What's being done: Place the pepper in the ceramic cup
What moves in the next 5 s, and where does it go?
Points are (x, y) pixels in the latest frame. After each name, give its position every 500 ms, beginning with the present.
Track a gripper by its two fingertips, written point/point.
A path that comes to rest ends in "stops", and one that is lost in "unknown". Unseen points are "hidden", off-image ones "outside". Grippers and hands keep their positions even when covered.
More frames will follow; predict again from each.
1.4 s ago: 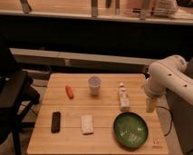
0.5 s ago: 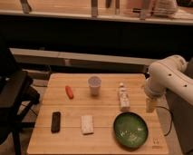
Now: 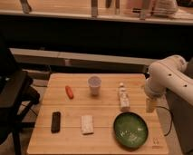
robot's right gripper: (148, 111)/(143, 89) (147, 110)/(141, 89) (134, 105)/(127, 84) (126, 101)/(118, 81) (120, 98)/(111, 78) (111, 94)/(100, 76) (105, 93)/(94, 76) (101, 92)/(87, 76) (94, 90)/(79, 76) (91, 90)/(75, 77) (90, 90)/(73, 79)

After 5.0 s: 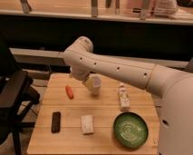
robot's right gripper: (90, 90)/(73, 79) (88, 92)/(70, 82) (86, 92)/(67, 84) (84, 94)/(65, 86) (80, 93)/(62, 88) (79, 94)/(60, 89) (78, 93)/(59, 89) (76, 92)/(58, 90) (75, 93)/(58, 91) (76, 96)/(59, 94) (75, 96)/(59, 95)

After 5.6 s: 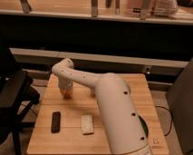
red pepper: (67, 92) (66, 89) (65, 86) (72, 81) (79, 80) (82, 79) (86, 78) (91, 78) (94, 78) (96, 78) (98, 78)
pale lavender cup: (95, 86) (95, 86) (95, 86) (95, 86) (95, 86) (95, 86) (99, 85) (102, 85) (105, 85) (107, 86) (109, 86)
robot's right gripper: (71, 97)/(64, 96) (68, 94)/(66, 94) (67, 91)/(65, 90) (73, 86)/(72, 85) (81, 85)/(79, 85) (83, 84)/(82, 84) (87, 83)/(85, 83) (91, 83)/(89, 83) (94, 83)/(93, 83) (97, 84)/(95, 83) (101, 84)/(100, 83)

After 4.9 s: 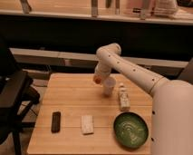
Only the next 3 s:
red pepper: (98, 78) (99, 79) (104, 79) (107, 80) (110, 80) (113, 80) (118, 81)
pale lavender cup: (109, 86) (110, 86) (115, 87) (118, 87) (121, 87) (123, 88) (128, 89)
small white bottle: (124, 98) (124, 98) (126, 98) (127, 98) (128, 98) (130, 98) (134, 99)
robot's right gripper: (100, 84)/(99, 83) (101, 84)/(99, 83) (105, 85)/(104, 84) (108, 85)/(106, 84) (111, 85)/(110, 84) (114, 86)/(112, 84) (119, 86)/(117, 85)

